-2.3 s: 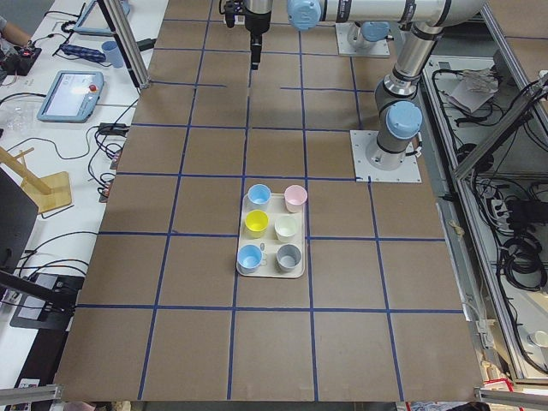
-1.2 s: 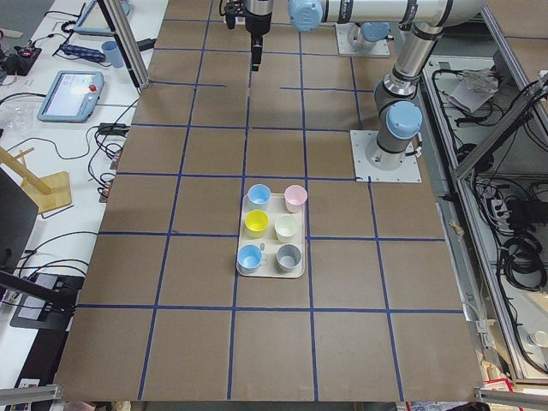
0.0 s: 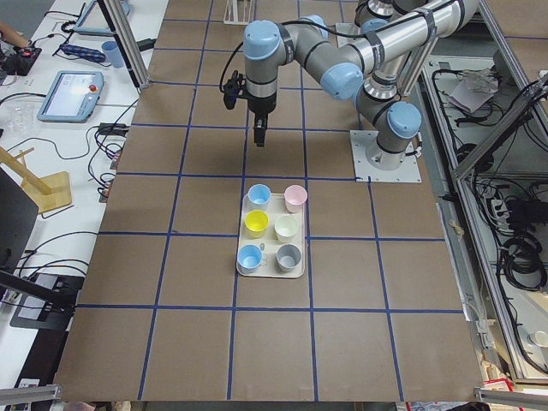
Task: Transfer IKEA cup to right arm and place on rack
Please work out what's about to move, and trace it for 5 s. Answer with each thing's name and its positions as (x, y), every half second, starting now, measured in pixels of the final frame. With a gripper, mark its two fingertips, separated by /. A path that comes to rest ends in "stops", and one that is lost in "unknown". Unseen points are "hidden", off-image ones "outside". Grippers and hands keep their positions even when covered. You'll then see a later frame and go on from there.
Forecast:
pale cream cup: (286, 228) (286, 228) (286, 228) (286, 228) (286, 228) (286, 228) (287, 227) (288, 224) (292, 218) (289, 190) (279, 135)
robot's left gripper: (261, 145)/(264, 123) (260, 193)/(270, 170) (264, 222)/(278, 200) (272, 237)/(288, 215) (278, 242)/(293, 221) (280, 243)/(292, 225) (282, 242)/(290, 229) (285, 238)/(287, 233) (286, 233)/(286, 233) (291, 211)/(291, 210) (287, 155)/(287, 154)

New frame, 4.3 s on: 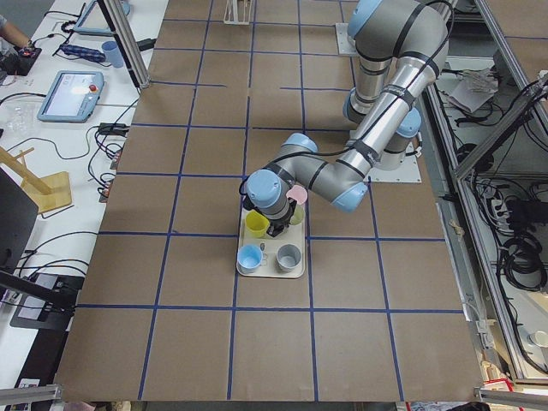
pale cream cup: (294, 214) (283, 160) (273, 105) (265, 65) (258, 28) hidden hidden hidden hidden hidden hidden
robot's left gripper: (287, 225)/(287, 224) (291, 183)/(292, 182) (276, 121)/(276, 120) (261, 71)/(261, 70) (255, 35)/(255, 35) (262, 18)/(262, 17) (270, 7)/(270, 6) outside outside outside (271, 2)/outside
robot's right gripper: outside outside outside outside outside outside outside/(270, 2) outside/(271, 1) outside/(273, 1) stops

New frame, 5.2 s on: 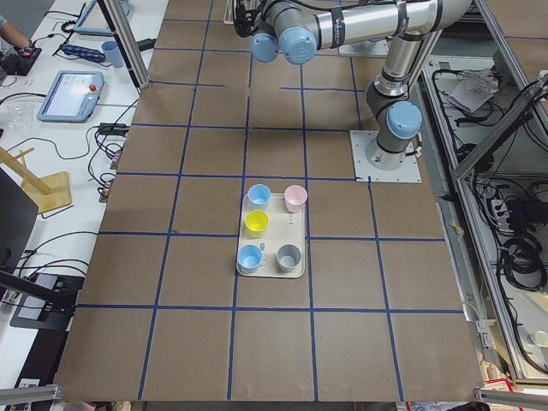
robot's left gripper: (271, 7)/outside (270, 11)/outside (276, 21)/outside (272, 58)/(267, 32) (259, 69)/(255, 50) (254, 67)/(253, 50) (251, 66)/(251, 49) (250, 66)/(250, 49) (250, 65)/(250, 47) (253, 60)/(252, 43) (254, 60)/(253, 42)
robot's right gripper: outside outside outside outside outside/(259, 6) outside outside outside outside outside outside

